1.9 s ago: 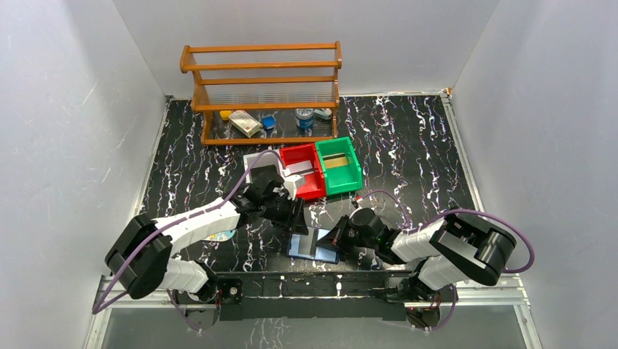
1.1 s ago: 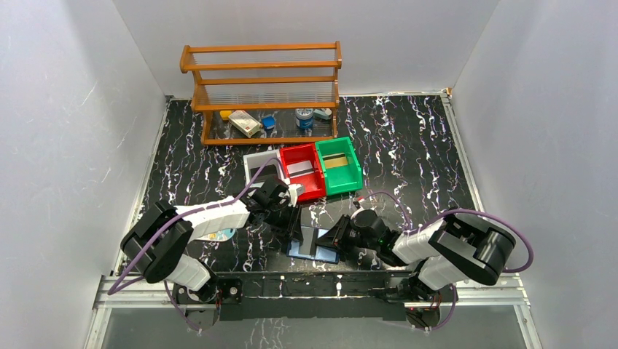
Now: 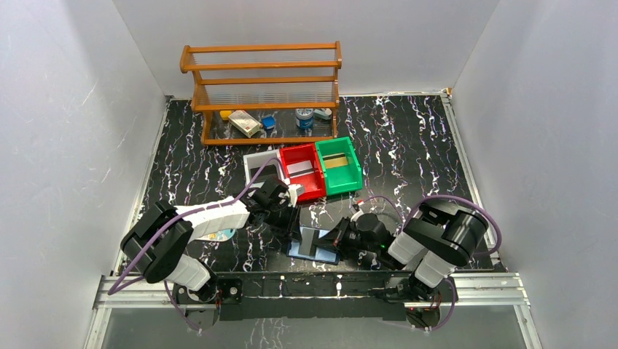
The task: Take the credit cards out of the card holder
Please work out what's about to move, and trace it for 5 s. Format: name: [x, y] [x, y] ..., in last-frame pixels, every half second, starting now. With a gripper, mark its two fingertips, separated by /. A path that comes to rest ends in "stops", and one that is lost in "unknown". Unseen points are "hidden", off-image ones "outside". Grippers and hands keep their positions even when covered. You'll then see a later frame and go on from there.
black credit card: [308, 242] [307, 242] [307, 242] [313, 240] [318, 239] [328, 231] [325, 230] [318, 227] stops
robot's left gripper: [298, 239]/[301, 240] [298, 240]/[300, 240] [298, 240]/[300, 241] [299, 241]/[300, 241] [298, 241]/[300, 241] [292, 229]/[306, 233] [293, 221]/[304, 219] [304, 224]/[308, 223] [310, 229]/[311, 229] stops
robot's right gripper: [315, 242]/[315, 242] [312, 241]/[313, 242] [312, 241]/[312, 242] [315, 241]/[315, 241] [323, 236]/[323, 236] [333, 231]/[333, 231] [328, 230]/[328, 230] [322, 226]/[322, 226] stops

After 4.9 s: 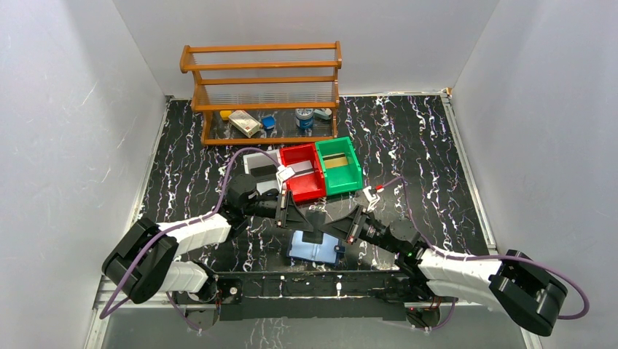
robot's left gripper: [314, 229]/[314, 229] [315, 225]/[315, 226] [292, 204]/[293, 204] [267, 181]/[268, 182] [263, 176]/[264, 177] [260, 175]/[261, 176] [259, 170]/[259, 171] [258, 171]/[258, 172] [255, 168]/[256, 171] [255, 169]/[257, 174] [254, 167]/[258, 177]
robot's right gripper: [319, 226]/[319, 226] [322, 225]/[326, 229] [327, 218]/[332, 224] stops

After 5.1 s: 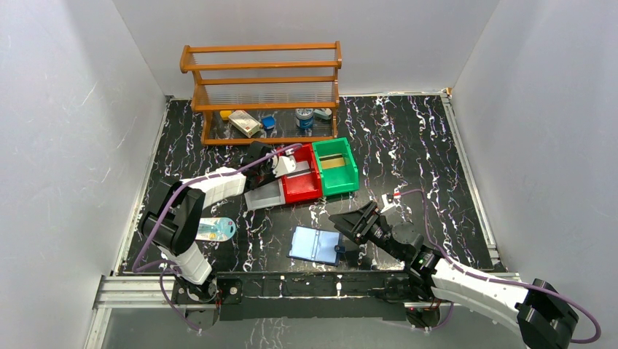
robot's left gripper: [254, 167]/[258, 177] [253, 166]/[258, 177] [252, 157]/[261, 172] [246, 147]/[270, 167] [246, 167]/[272, 179] [245, 175]/[271, 184] [237, 175]/[265, 181] [236, 175]/[264, 181] [236, 176]/[264, 182] [225, 178]/[255, 181] [224, 179]/[254, 181]
robot's right gripper: [330, 216]/[335, 224] [331, 216]/[336, 224] [331, 217]/[336, 225] [330, 221]/[337, 230] [324, 223]/[334, 232] [299, 224]/[318, 229] [295, 229]/[317, 233] [295, 233]/[314, 234] [295, 233]/[314, 234] [293, 236]/[311, 234] [298, 235]/[309, 235]

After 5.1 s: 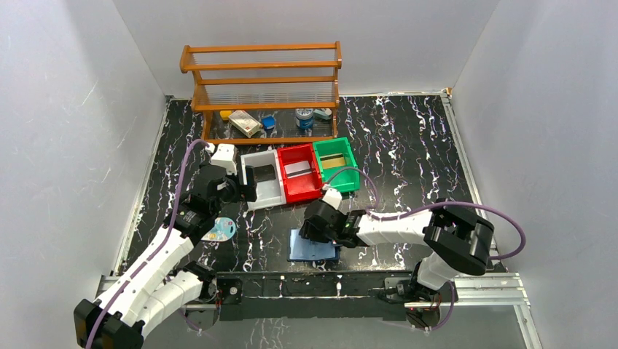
robot's left gripper: [225, 179]/[255, 182] [228, 180]/[257, 183] [228, 180]/[257, 183] [228, 180]/[257, 183] [228, 180]/[257, 183] [228, 180]/[257, 183] [228, 180]/[257, 183] [265, 198]/[286, 202] [289, 226]/[306, 230] [290, 235]/[306, 240] [287, 246]/[302, 250]
robot's right gripper: [300, 233]/[309, 235] [290, 233]/[307, 235] [289, 236]/[310, 236] [292, 238]/[314, 236] [293, 241]/[314, 239] [300, 239]/[312, 239] [286, 237]/[307, 235] [307, 238]/[329, 239] [310, 242]/[330, 243] [315, 243]/[336, 245] [316, 244]/[336, 246]

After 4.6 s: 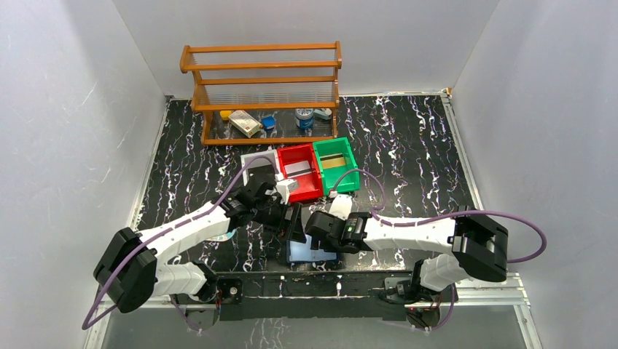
blue card holder: [313, 246] [312, 246] [309, 245] [303, 244] [297, 243] [299, 243] [302, 239] [305, 235] stops
robot's left gripper: [290, 236]/[306, 241] [287, 246]/[301, 250] [290, 249]/[298, 251] [293, 249]/[298, 251] [292, 252]/[296, 253] [292, 251]/[297, 252] [273, 236]/[289, 238] [273, 239]/[287, 241] [265, 223]/[291, 227] [236, 188]/[267, 187] [214, 183]/[247, 179]
robot's right gripper: [315, 243]/[336, 245] [316, 245]/[336, 247] [317, 246]/[332, 248] [310, 244]/[323, 246] [311, 242]/[319, 245] [308, 243]/[308, 243] [310, 234]/[310, 234] [318, 236]/[318, 236] [310, 224]/[327, 225] [332, 178]/[360, 180] [355, 169]/[383, 171]

